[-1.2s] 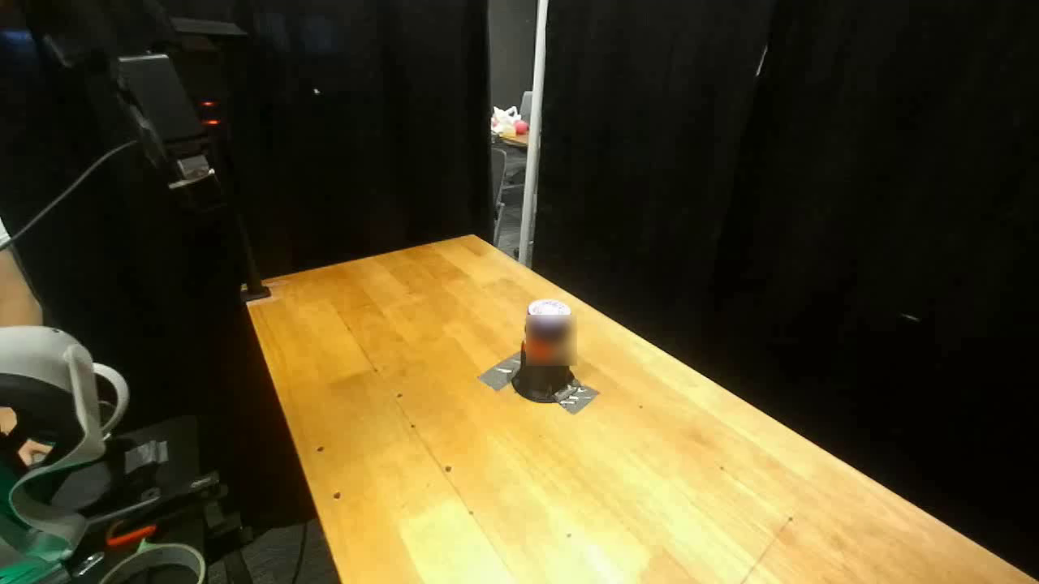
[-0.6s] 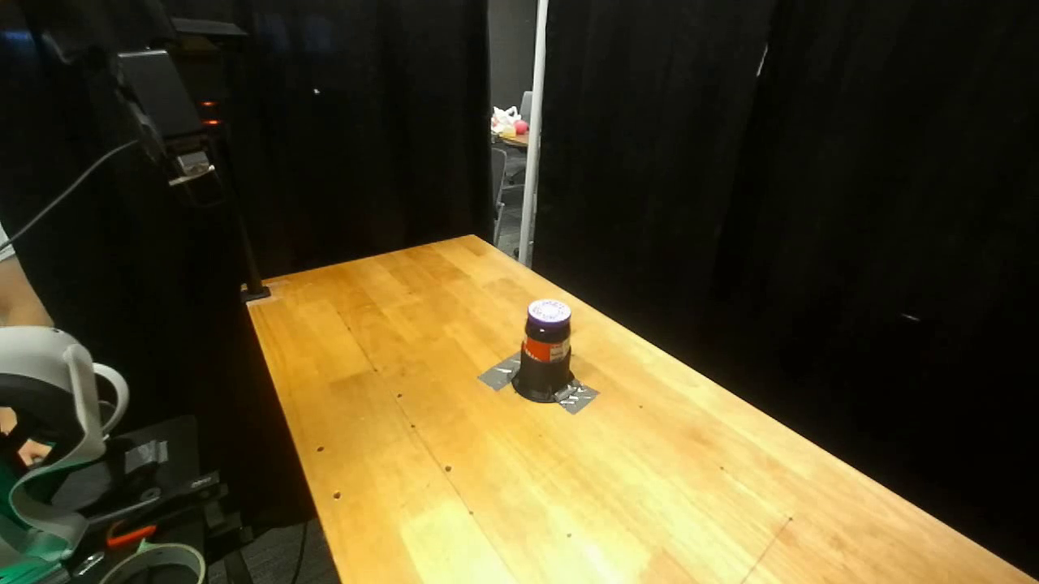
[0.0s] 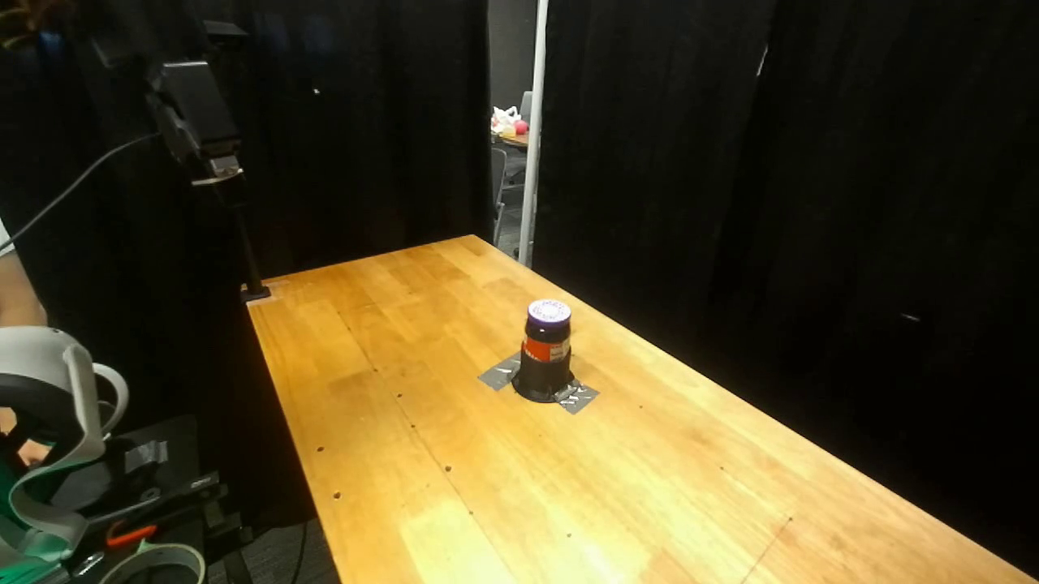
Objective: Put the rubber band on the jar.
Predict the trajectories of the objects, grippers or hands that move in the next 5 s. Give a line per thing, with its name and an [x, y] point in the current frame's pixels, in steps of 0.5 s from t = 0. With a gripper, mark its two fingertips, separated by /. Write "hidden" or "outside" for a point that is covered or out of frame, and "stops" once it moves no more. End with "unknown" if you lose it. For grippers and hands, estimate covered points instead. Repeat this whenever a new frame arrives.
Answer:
thin rubber band: [216, 177] [354, 199] [471, 243] [509, 268] [548, 292] [560, 308] [555, 318] [552, 326] [562, 330] [570, 336] [554, 333]
gripper: [246, 200]/[224, 199] [381, 215]/[350, 205] [487, 257]/[455, 241] [550, 284]/[519, 267] [577, 307]/[545, 290] [579, 328]/[549, 309] [574, 338]/[546, 317] [560, 348]/[533, 323] [571, 348]/[549, 321] [585, 357]/[566, 329] [561, 352]/[544, 323]

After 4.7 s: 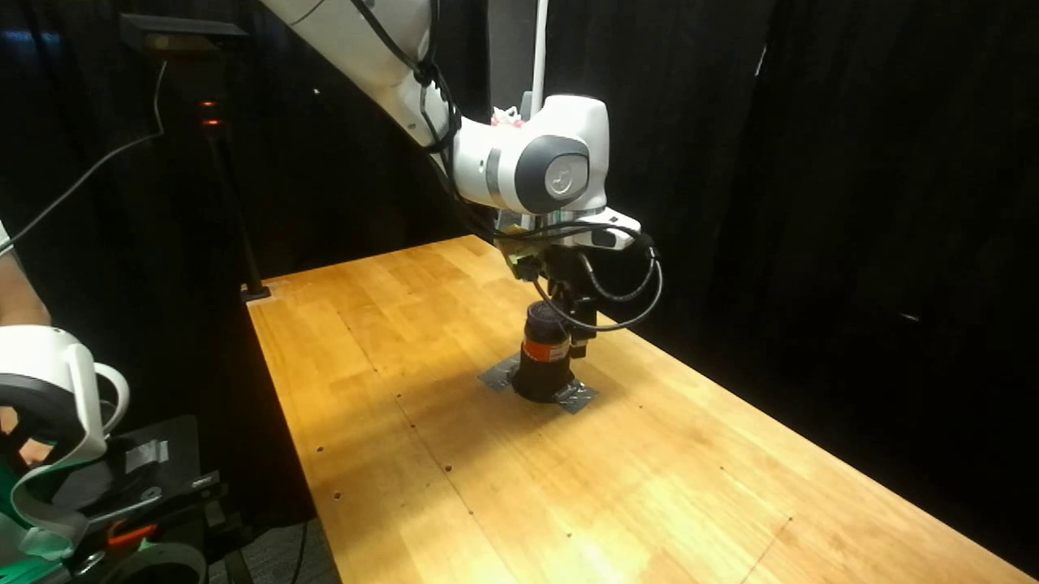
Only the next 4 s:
thin rubber band: [567, 336] [543, 331] [531, 335] [534, 330] [544, 325] [540, 327] [535, 328] [543, 324] [547, 322]
gripper: [578, 356]/[561, 328] [544, 351]/[526, 321] [520, 362]/[505, 333] [514, 345]/[508, 335] [537, 334]/[535, 330] [535, 324]/[533, 321] [505, 337]/[504, 332] [509, 326]/[508, 321] [506, 322]/[505, 318]

